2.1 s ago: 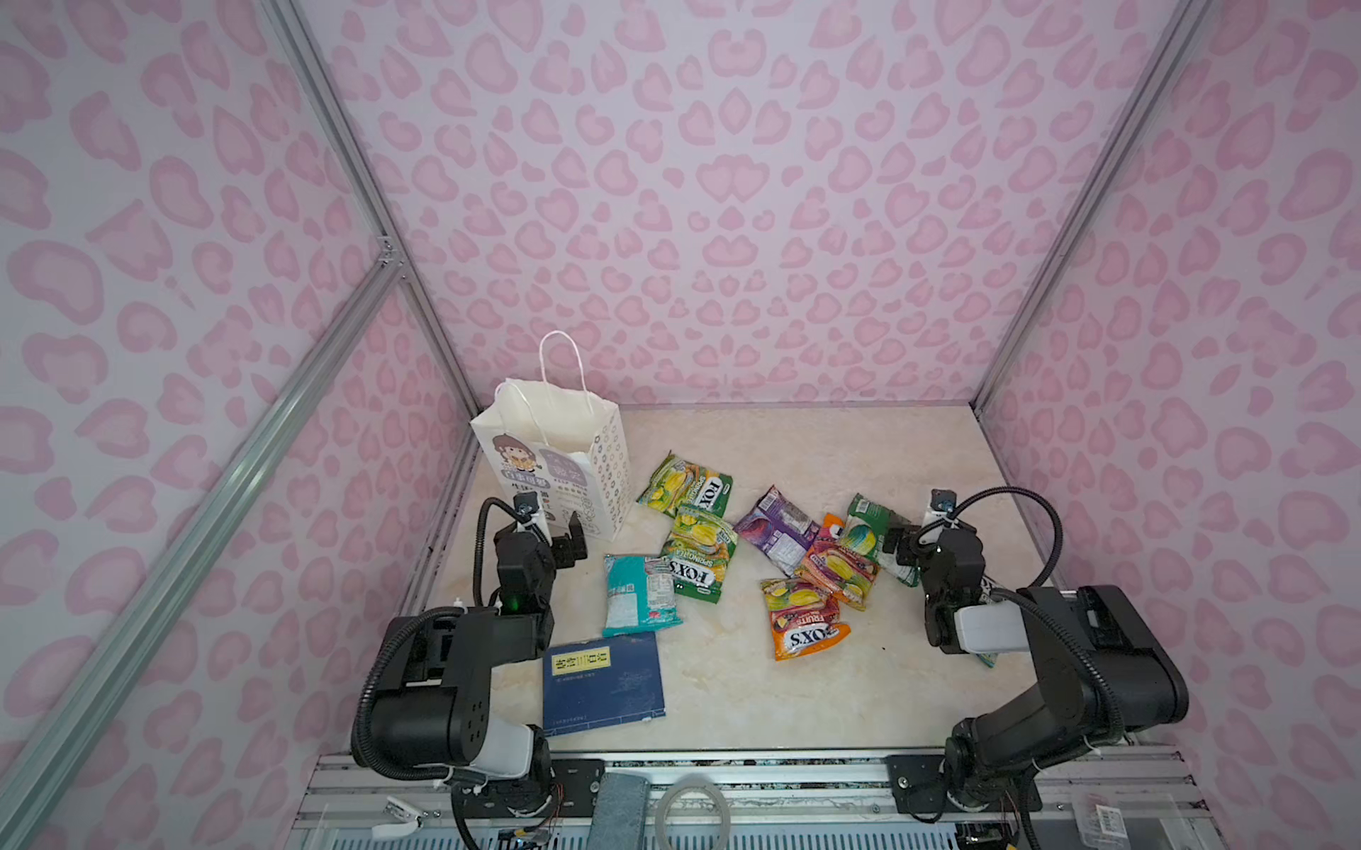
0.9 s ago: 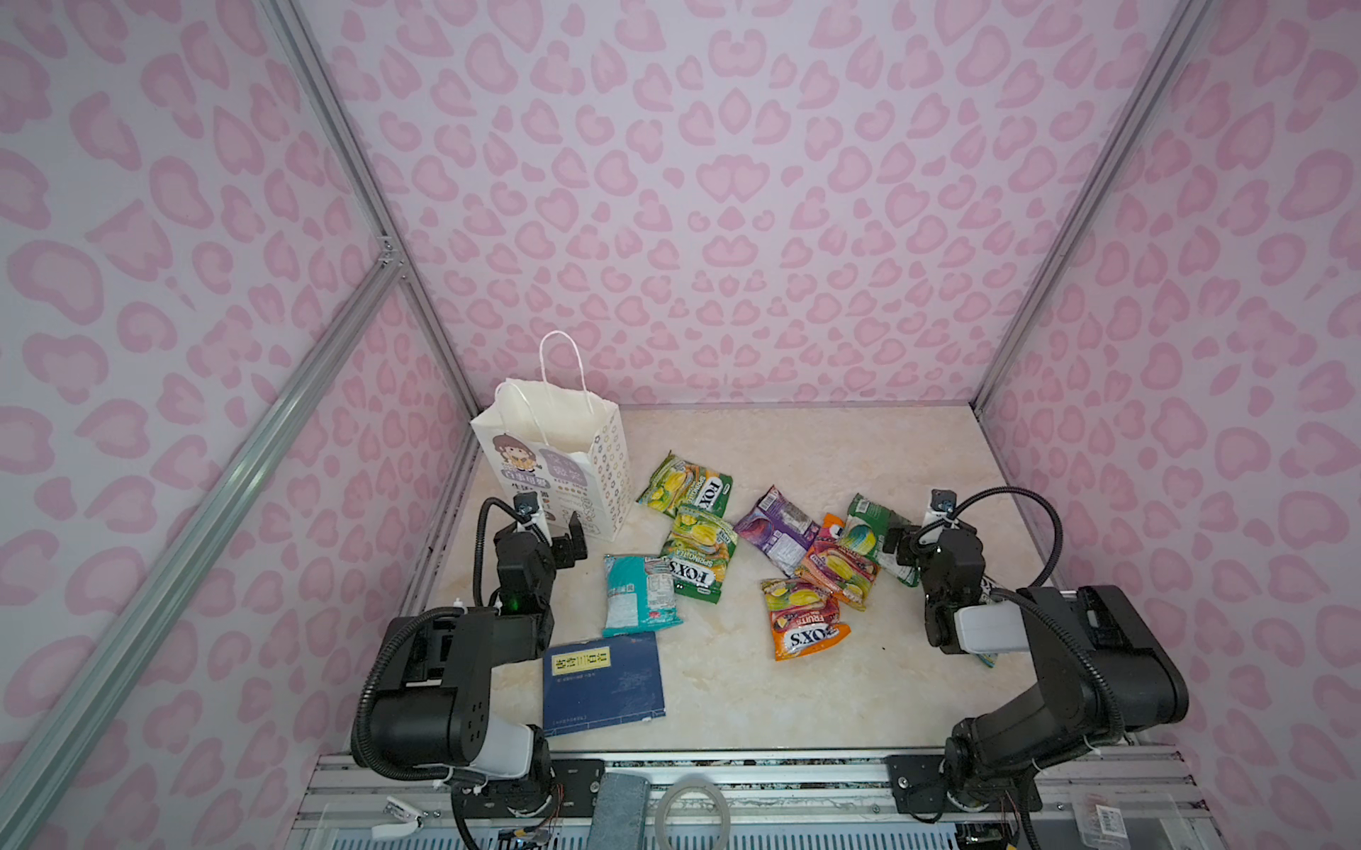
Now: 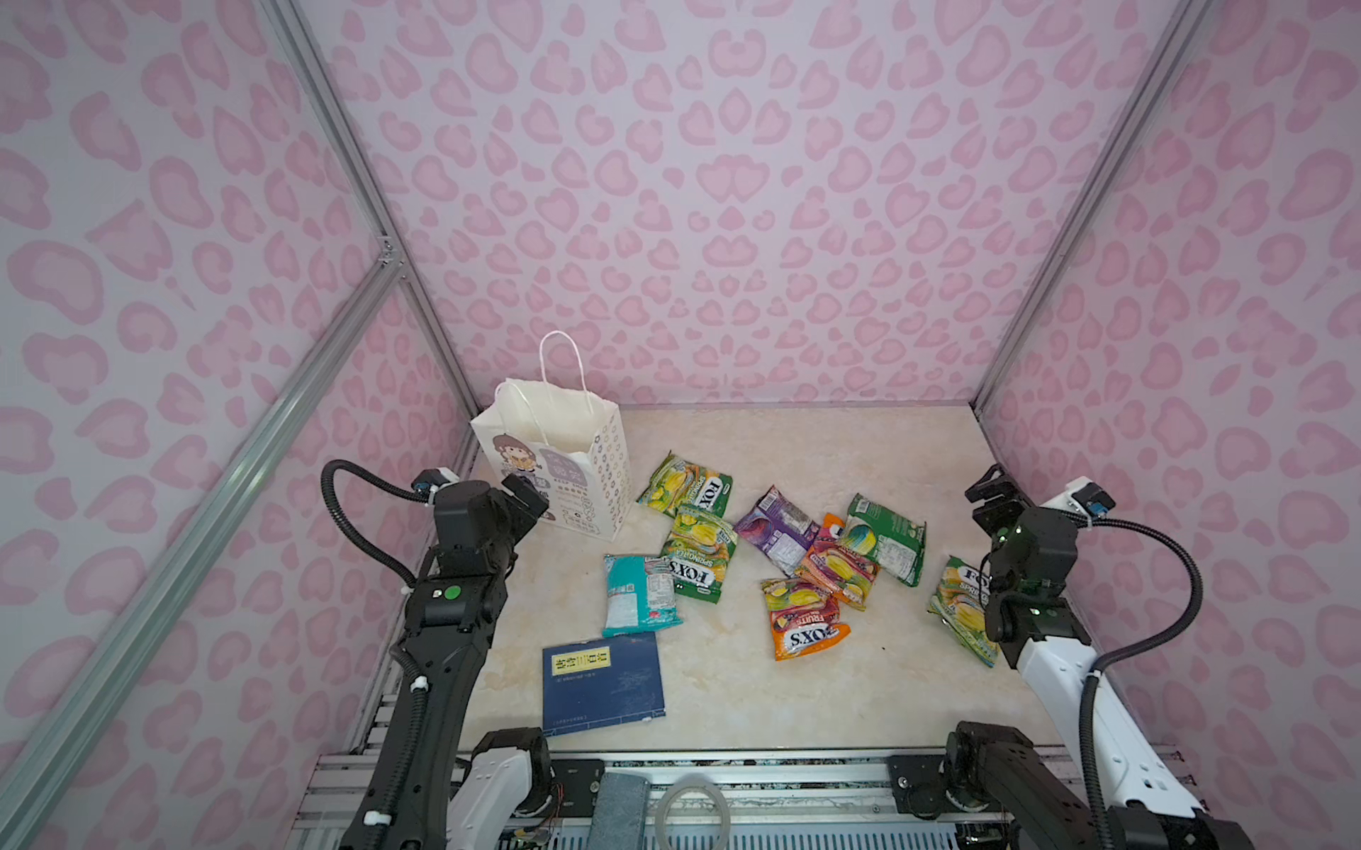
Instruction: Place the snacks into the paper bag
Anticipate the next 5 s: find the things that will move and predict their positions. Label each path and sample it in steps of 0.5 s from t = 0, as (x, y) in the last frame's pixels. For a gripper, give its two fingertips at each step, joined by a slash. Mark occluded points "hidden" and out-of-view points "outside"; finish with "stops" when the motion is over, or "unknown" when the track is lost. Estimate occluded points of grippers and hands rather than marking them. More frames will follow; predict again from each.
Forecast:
white paper bag: (555, 455) (555, 455) (555, 456) (556, 462) (551, 478) (554, 485) (557, 493) (589, 429) (571, 459) (564, 464) (560, 460)
green and yellow Fox's candy packet: (968, 610) (968, 610) (968, 610) (968, 610) (968, 610) (968, 610) (968, 610) (938, 576) (918, 560) (914, 552) (918, 549)
green snack packet: (882, 538) (882, 538) (882, 538) (882, 538) (882, 538) (882, 538) (882, 538) (876, 529) (866, 511) stops
robot's left gripper: (486, 523)/(526, 480) (553, 494)/(590, 458) (548, 469)/(566, 439) (539, 461)/(541, 459) (523, 478)/(525, 477) (544, 490)/(546, 489) (548, 496)/(550, 495) (553, 450)/(554, 449) (543, 462)/(545, 461) (531, 473)/(532, 472) (529, 472)/(530, 470)
robot's right gripper: (994, 466)/(1032, 508) (942, 476)/(978, 514) (927, 488)/(971, 519) (916, 500)/(961, 529) (890, 508)/(938, 533) (972, 541)/(1014, 589) (991, 583)/(1012, 638) (950, 558)/(968, 601) (916, 560)/(937, 593) (916, 572)/(925, 586) (927, 568)/(928, 569)

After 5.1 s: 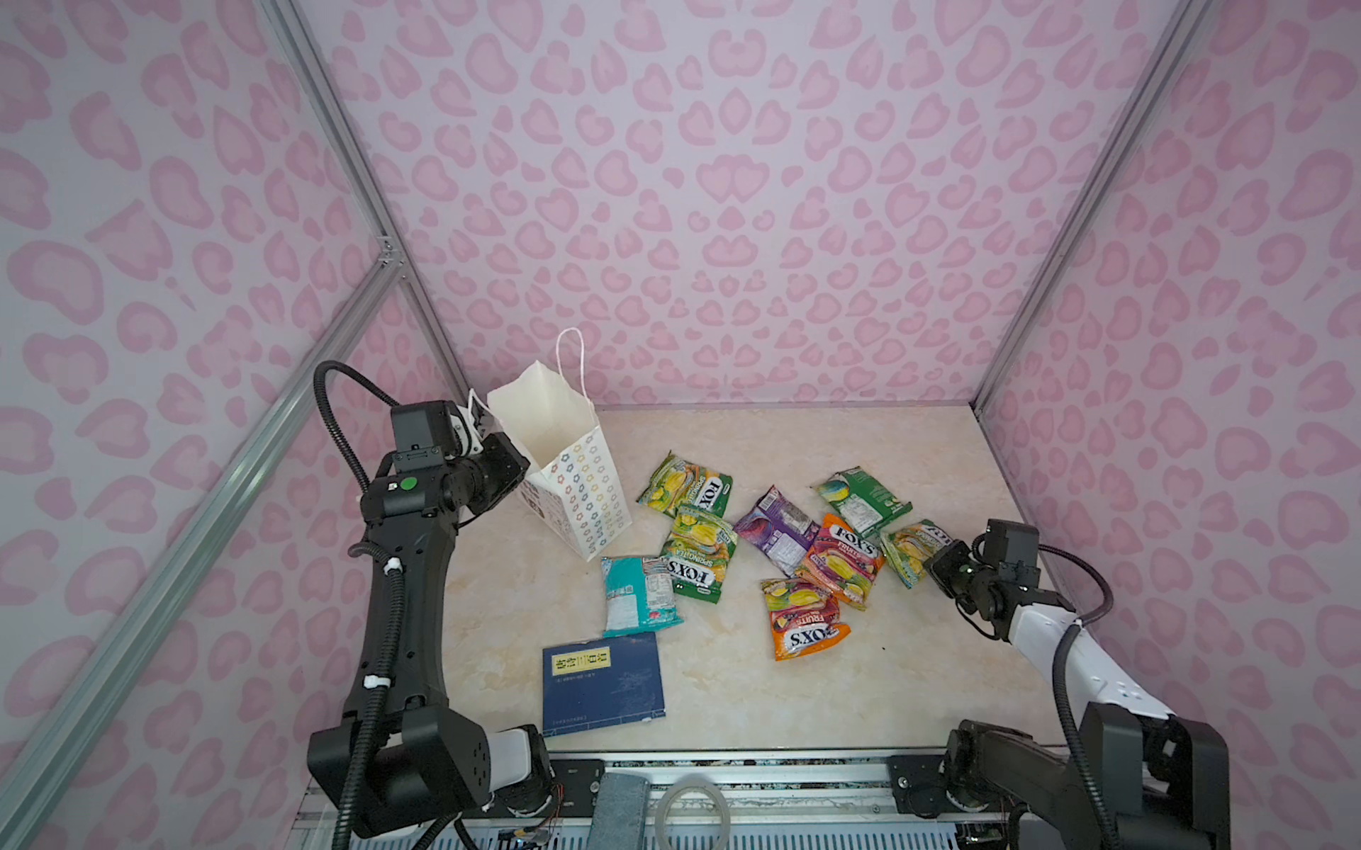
green and yellow Fox's candy packet: (919, 548) (899, 538) (894, 571) (890, 589) (889, 586) (888, 582) (887, 565) (888, 526) (831, 462) (734, 382) (617, 353)
robot's right gripper: (930, 562)/(931, 563) (922, 526)/(923, 527) (877, 463)/(879, 464) (902, 525)/(956, 554) (897, 582)/(942, 616) (902, 586)/(921, 601) (915, 579)/(917, 580) (915, 536)/(917, 538) (881, 467)/(883, 468) (758, 379)/(761, 379) (639, 349)/(642, 348)

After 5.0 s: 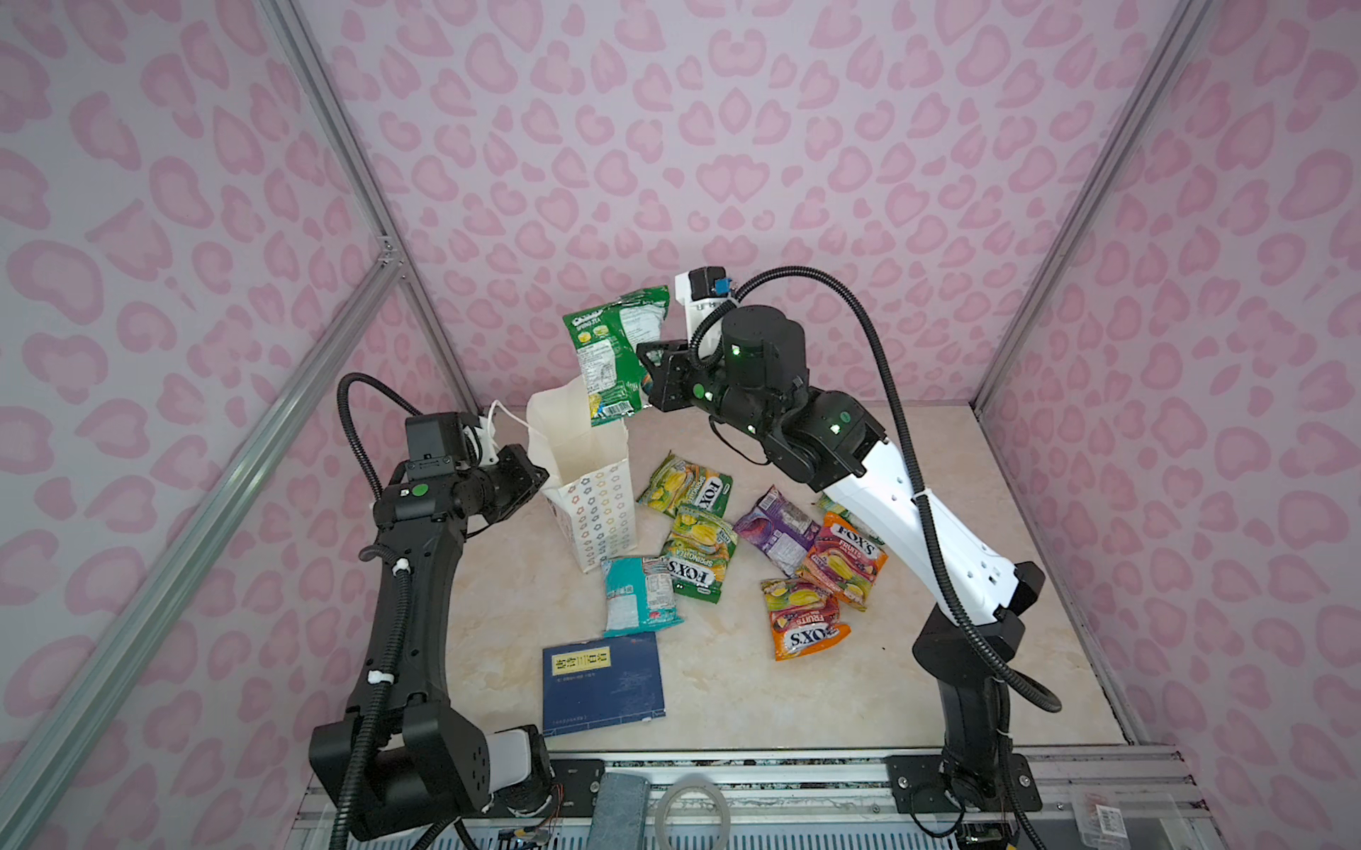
green and yellow Fox's candy packet: (617, 353) (588, 388) (591, 419) hidden hidden hidden hidden hidden hidden hidden hidden
robot's right gripper: (640, 349)/(643, 348) (608, 382)/(611, 382) (598, 418)/(601, 417) (593, 427)/(606, 423) (572, 423)/(607, 411) (604, 417)/(654, 396) (735, 483)/(789, 470) (844, 547)/(892, 566) (854, 577)/(883, 610) (834, 560)/(849, 591) (832, 564)/(835, 580)

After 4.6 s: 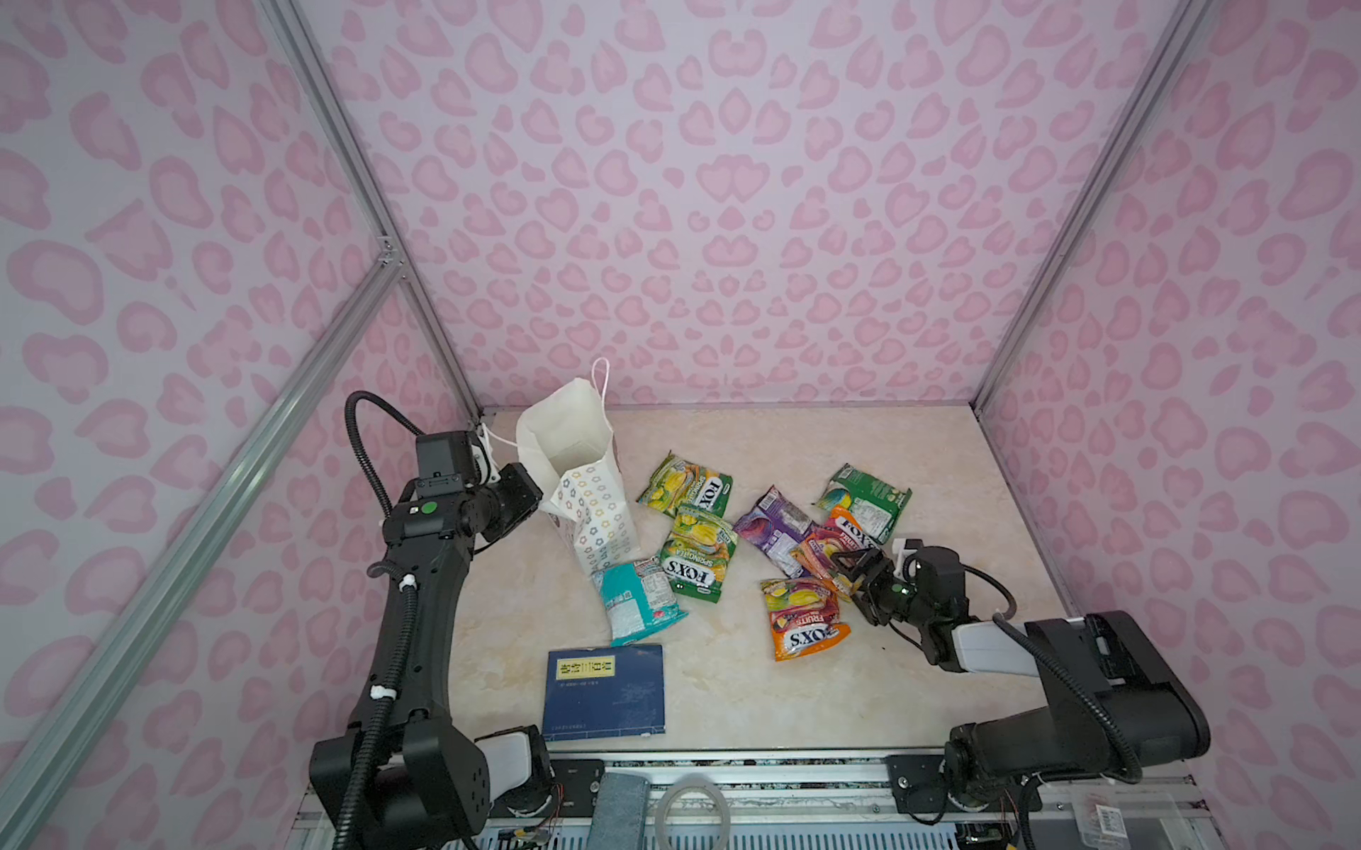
orange Fox's candy packet: (836, 550) (836, 543) (833, 541) (829, 540) (839, 528) (845, 508) (836, 472) (800, 410) (700, 359) (629, 390) (572, 415)
robot's right gripper: (833, 558)/(846, 588) (832, 565)/(833, 578) (829, 568)/(829, 573) (829, 567)/(829, 569) (828, 539)/(829, 541) (838, 515)/(840, 517) (827, 485)/(830, 486) (793, 434)/(796, 434) (694, 395)/(697, 393) (580, 424)/(583, 422) (570, 445)/(573, 442)

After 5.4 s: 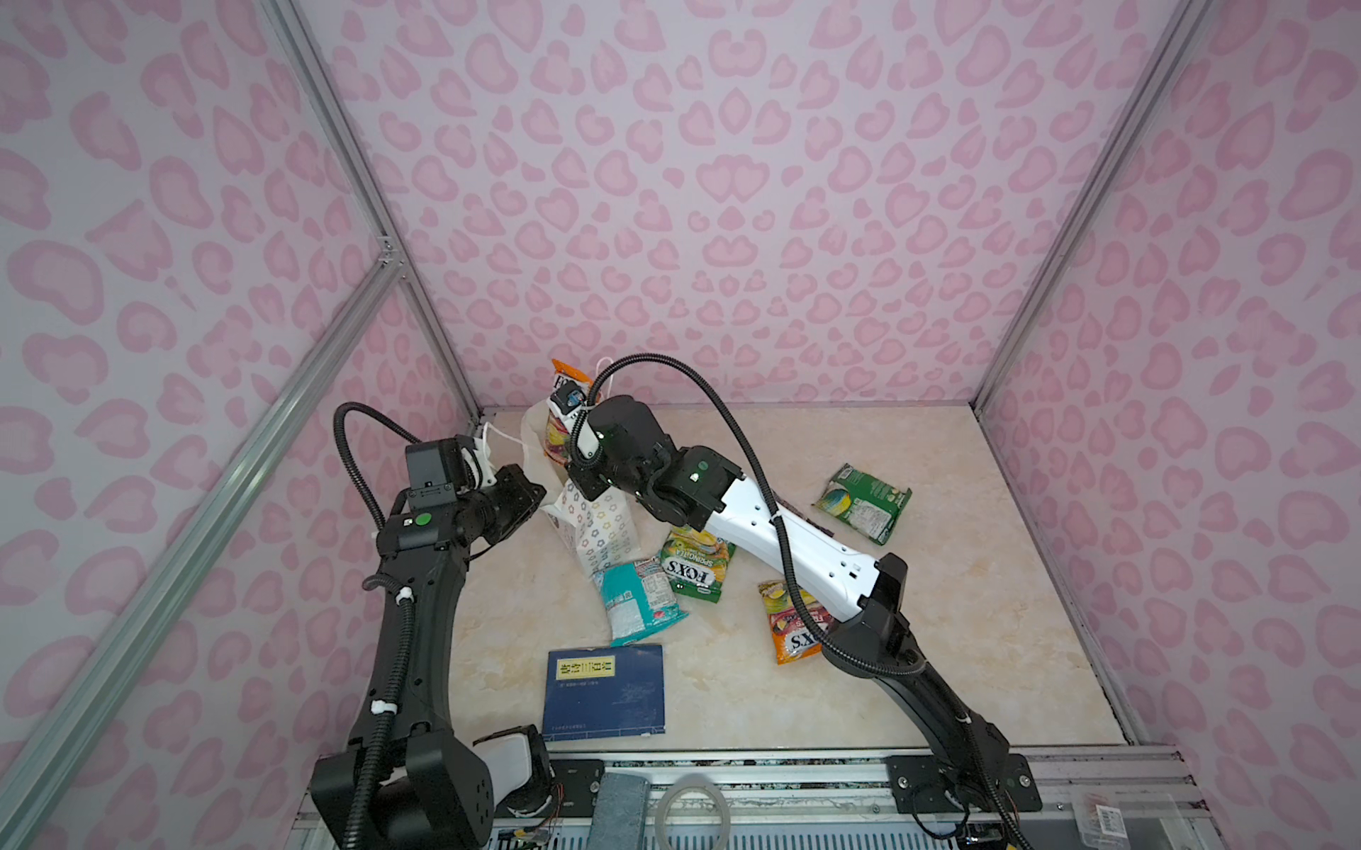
orange Fox's candy packet: (572, 416) (571, 438) (571, 459) (570, 476) stops
orange Fox's candy packet: (804, 618) (804, 618) (804, 618) (804, 618) (804, 618) (804, 618) (803, 618) (803, 616) (805, 612) (808, 599) (812, 554)
robot's right gripper: (568, 445)/(571, 442) (554, 443)/(576, 426) (555, 424)/(599, 393) (694, 476)/(747, 451) (811, 578)/(866, 579) (815, 630)/(864, 643) (807, 630)/(847, 640) (799, 624)/(827, 629) (808, 622)/(818, 624) (815, 608)/(817, 609) (820, 569)/(822, 569)

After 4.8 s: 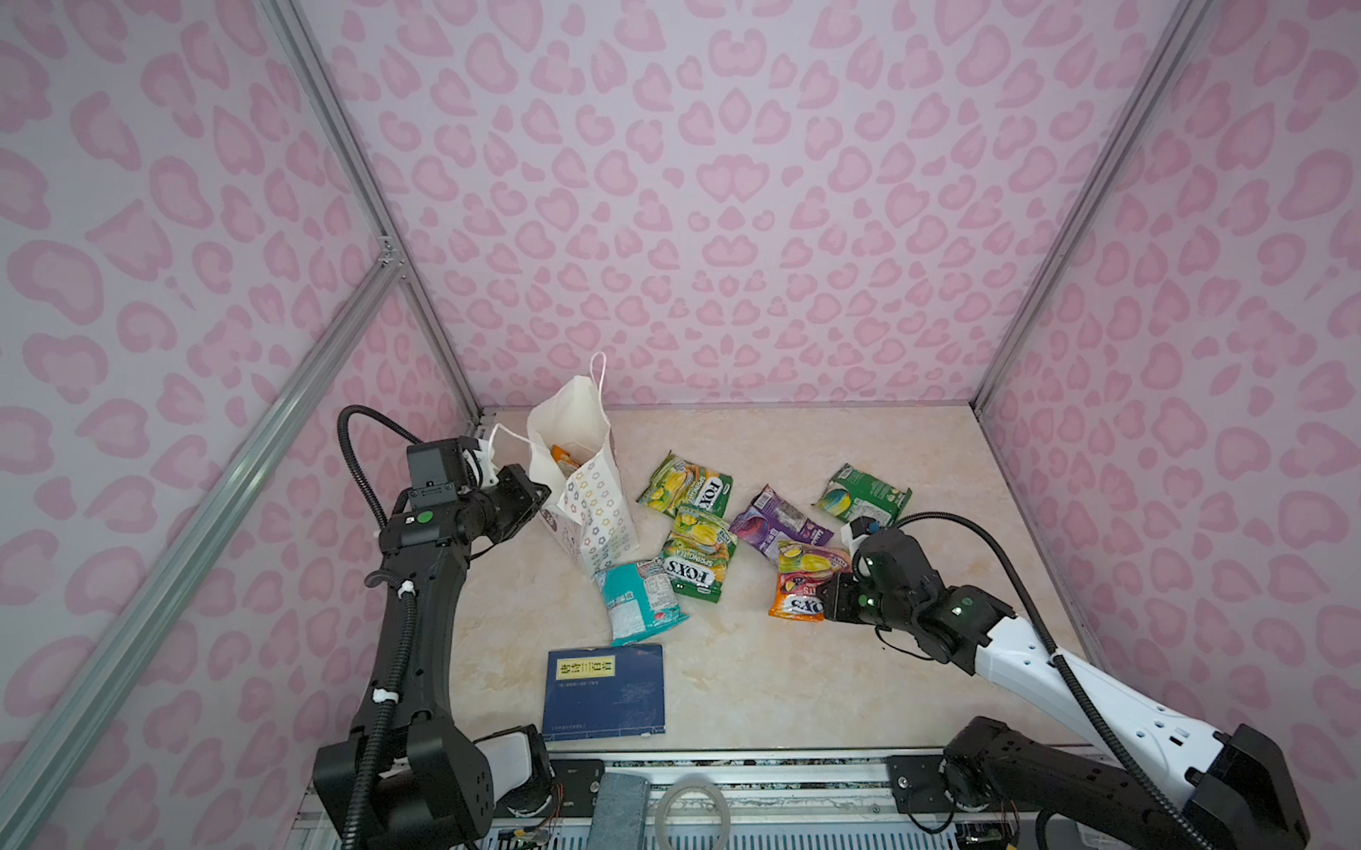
orange Fox's candy packet: (810, 582) (802, 507) (756, 429) (671, 385) (587, 390) (561, 407) (562, 426) (578, 462) (585, 476) stops
robot's right gripper: (817, 591)/(819, 592) (818, 516)/(820, 516) (771, 440)/(773, 440) (675, 387)/(677, 386) (604, 402)/(605, 401) (574, 416)/(576, 415) (560, 425)/(572, 419) (549, 411)/(579, 397) (608, 457)/(656, 431) (675, 563)/(720, 537) (659, 621)/(696, 602)

